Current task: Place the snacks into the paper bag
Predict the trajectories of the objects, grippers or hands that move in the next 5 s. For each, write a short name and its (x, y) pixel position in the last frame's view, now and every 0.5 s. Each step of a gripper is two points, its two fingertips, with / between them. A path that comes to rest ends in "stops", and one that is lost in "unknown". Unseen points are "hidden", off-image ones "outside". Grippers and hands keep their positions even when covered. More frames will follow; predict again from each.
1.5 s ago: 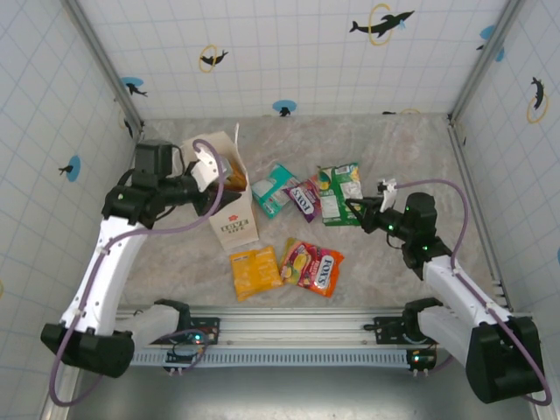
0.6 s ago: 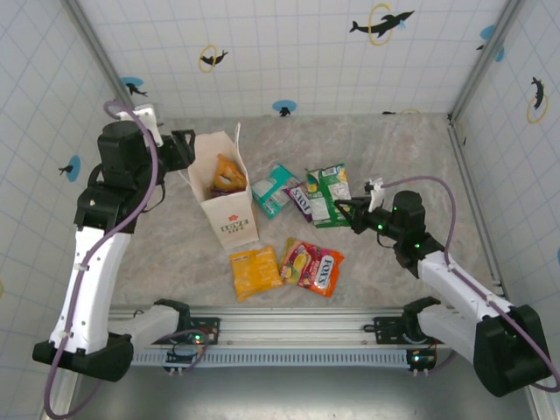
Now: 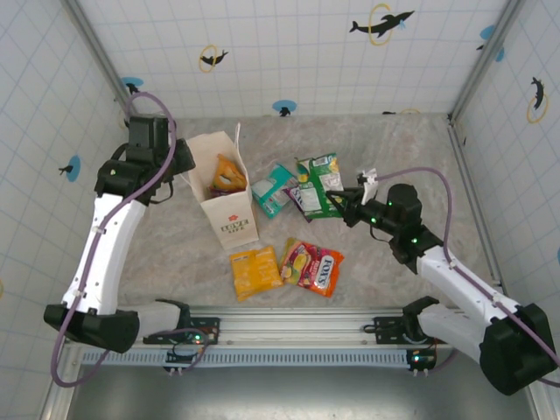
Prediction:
green snack packet: (320, 186) (287, 169) (254, 153) (221, 136) (217, 168) (216, 188) stops
robot's left gripper: (172, 156)/(188, 151) (179, 155)/(179, 155) (184, 152)/(184, 152) (186, 150)/(186, 150) stops
robot's right gripper: (327, 193)/(330, 191) (319, 172)/(323, 170) (274, 159)/(278, 156) (232, 146)/(236, 142) (217, 152)/(228, 146) (228, 150)/(243, 142) (314, 168)/(328, 168) (338, 192)/(348, 200) (331, 197)/(339, 207) (326, 192)/(333, 202) (324, 191)/(331, 201)

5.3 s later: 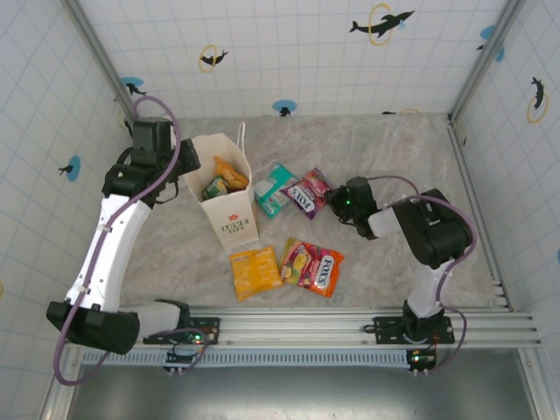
purple Fox's candy packet: (308, 193) (318, 187) (326, 178) (313, 155) (277, 140) (241, 125) (231, 138) (229, 168) (229, 183) stops
robot's right gripper: (326, 193)/(328, 196) (330, 187)/(330, 187) (336, 171)/(337, 171) (321, 142)/(321, 142) (283, 114)/(283, 114) (253, 126)/(253, 126) (237, 138)/(237, 138) (225, 144)/(233, 140) (240, 149)/(252, 144) (310, 210)/(322, 208) (334, 266)/(344, 271)

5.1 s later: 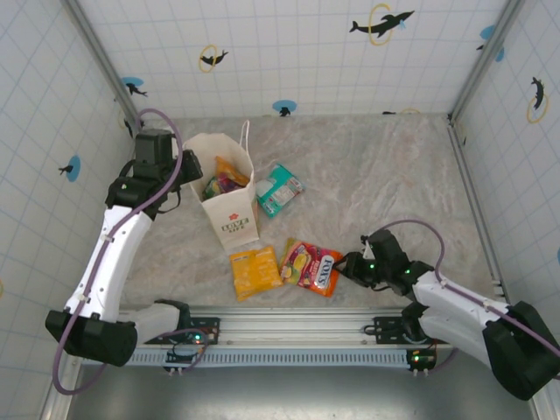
red-orange Fox's candy packet: (311, 267) (310, 267) (310, 260) (310, 252) (328, 223) (314, 176) (282, 130) (233, 114) (217, 133) (214, 149) (211, 169)
robot's right gripper: (333, 266)/(343, 272) (328, 267)/(335, 273) (325, 265)/(328, 268) (330, 252)/(330, 253) (333, 220)/(334, 220) (321, 176)/(322, 176) (283, 123)/(283, 123) (234, 108)/(235, 108) (215, 128)/(215, 128) (210, 140)/(210, 140) (217, 139)/(226, 130)

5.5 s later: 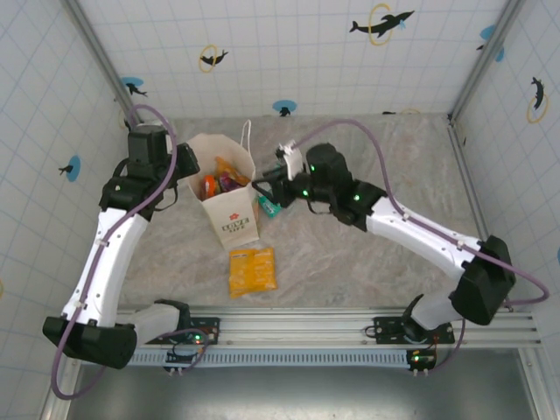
yellow snack packet: (252, 271) (252, 271) (252, 271) (260, 266) (268, 260) (275, 242) (282, 174) (265, 135) (232, 115) (220, 152) (217, 172)
robot's right gripper: (253, 184)/(263, 176) (277, 250)/(289, 250) (270, 270)/(281, 272) (264, 270)/(273, 273) (274, 270)/(275, 271) (294, 247)/(295, 247) (304, 195)/(305, 195) (283, 132)/(285, 132) (247, 125)/(249, 124) (226, 141)/(236, 135) (245, 141)/(257, 135)

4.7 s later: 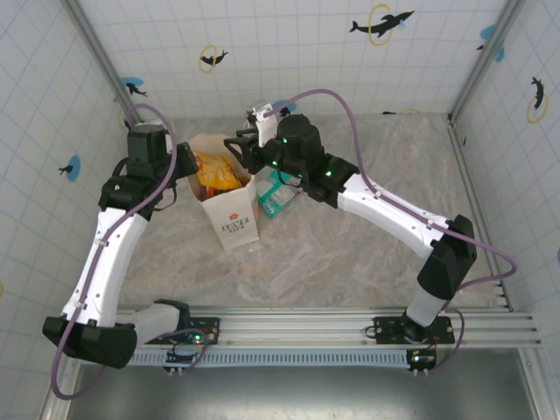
robot's left gripper: (187, 152)/(188, 152) (187, 152)/(189, 152) (186, 152)/(187, 152) (186, 152)/(187, 152) (181, 152)/(182, 152) (173, 155)/(173, 155) (173, 156)/(173, 156) (179, 151)/(179, 151) (183, 149)/(183, 149) stops
robot's right gripper: (226, 142)/(238, 134) (262, 148)/(273, 144) (227, 182)/(238, 168) (197, 174)/(207, 159) (200, 181)/(210, 166) (210, 186)/(218, 174) (206, 193)/(215, 179) (240, 174)/(252, 162) (292, 176)/(305, 177) (298, 182)/(308, 188) (294, 178)/(304, 183)

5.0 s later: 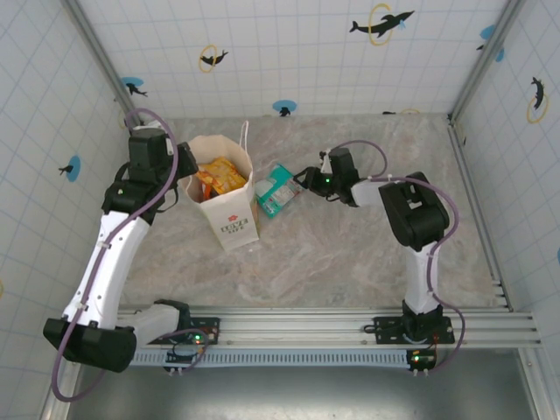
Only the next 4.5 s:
teal snack packet: (278, 190) (277, 190) (275, 191) (272, 188) (271, 183) (286, 163) (282, 128) (246, 129) (224, 140) (219, 142)
robot's right gripper: (294, 177)/(304, 183) (291, 180)/(301, 185) (286, 183)/(294, 187) (281, 183)/(288, 187) (278, 185)/(280, 187) (295, 158)/(298, 159) (295, 132)/(299, 131) (261, 136)/(266, 133) (240, 137)/(245, 132) (231, 143)/(235, 139)

